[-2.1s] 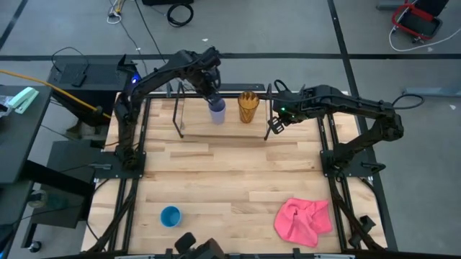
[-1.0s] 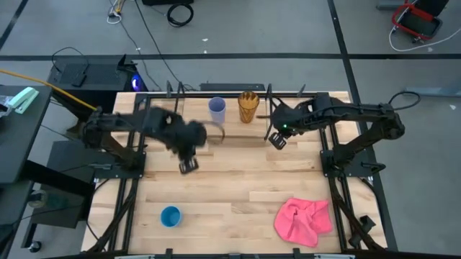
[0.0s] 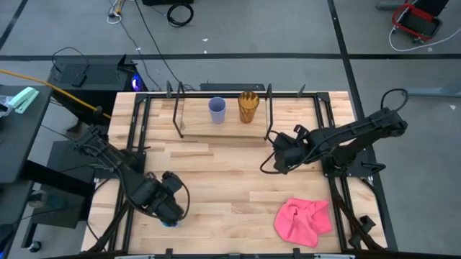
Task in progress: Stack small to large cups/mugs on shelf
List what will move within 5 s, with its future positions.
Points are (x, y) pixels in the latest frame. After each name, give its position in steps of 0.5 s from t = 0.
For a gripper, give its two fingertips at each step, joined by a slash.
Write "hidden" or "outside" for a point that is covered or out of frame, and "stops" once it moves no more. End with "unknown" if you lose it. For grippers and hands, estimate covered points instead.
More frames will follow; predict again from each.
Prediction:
robot's left gripper: (166, 198)/(167, 200) (165, 204)/(168, 208) (164, 203)/(167, 207) (161, 204)/(165, 207) (162, 205)/(165, 208) (159, 209)/(162, 212) (162, 208)/(165, 211) (161, 205)/(165, 208) (172, 212)/(175, 215) (174, 214)/(177, 217) (169, 205)/(173, 208)
robot's right gripper: (281, 148)/(281, 147) (281, 162)/(281, 160) (276, 164)/(277, 162) stops

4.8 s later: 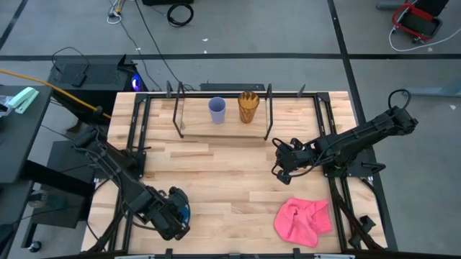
blue plastic cup: (179, 213) (179, 214) (179, 214) (179, 214) (179, 214) (180, 214) (181, 214) (184, 213) (191, 203) (204, 178) (203, 128)
robot's left gripper: (179, 217)/(182, 221) (172, 207)/(175, 210) (169, 205)/(173, 208) (171, 205)/(175, 209) (172, 205)/(176, 209) (174, 205)/(177, 209) (176, 207)/(178, 210) (178, 208)/(178, 208) (189, 202)/(189, 202) (196, 167)/(197, 168) (198, 120)/(198, 120)

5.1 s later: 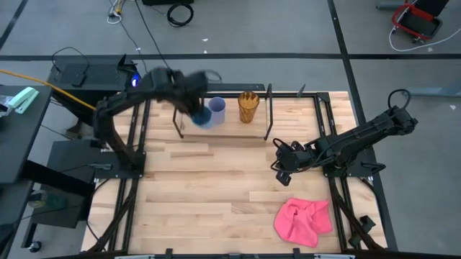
blue plastic cup: (202, 118) (192, 103) (194, 106) (195, 111) stops
robot's left gripper: (195, 112)/(196, 112) (182, 92)/(182, 92) (189, 99)/(189, 99) (191, 104)/(191, 104) (193, 106)/(194, 106) (191, 107)/(192, 108) (190, 107)/(192, 108) (188, 107)/(191, 109) (197, 100)/(202, 103) (201, 104)/(204, 107) (202, 104)/(205, 106)

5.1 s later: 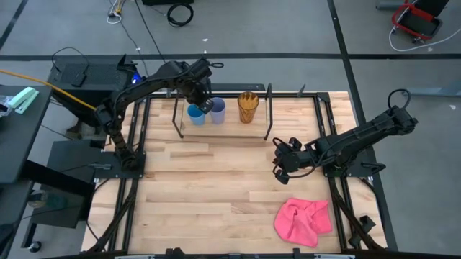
robot's left gripper: (202, 105)/(205, 107) (202, 108)/(205, 110) (204, 106)/(206, 108) (207, 106)/(208, 108) (203, 109)/(204, 110) (197, 114)/(199, 115) (191, 120)/(193, 121) (179, 125)/(179, 127) (186, 147)/(186, 150) (182, 162)/(181, 164) (166, 160)/(165, 162)
robot's right gripper: (273, 163)/(274, 161) (274, 165)/(275, 163) (274, 165)/(274, 163) (274, 165)/(274, 163) (274, 165)/(274, 163) (272, 169)/(273, 167) (274, 165)/(275, 163) (293, 154)/(293, 152) (319, 164)/(316, 163) (320, 182)/(317, 180) (343, 173)/(339, 171)

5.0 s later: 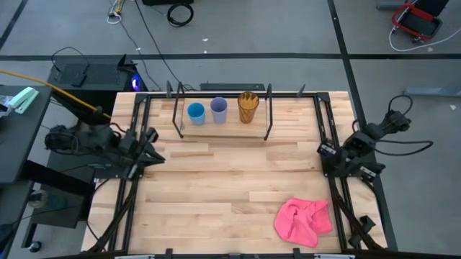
robot's left gripper: (166, 160)/(165, 162) (151, 155)/(150, 158) (156, 159)/(155, 160) (166, 165)/(165, 166) (168, 166)/(167, 167) (173, 169)/(172, 170) (176, 168)/(176, 170) (182, 158)/(182, 160) stops
robot's right gripper: (343, 173)/(339, 171) (360, 162)/(357, 160) (346, 164)/(344, 162) (325, 171)/(322, 169) (320, 173)/(318, 172) (319, 174)/(317, 172) (303, 167)/(301, 165) (288, 154)/(288, 152) stops

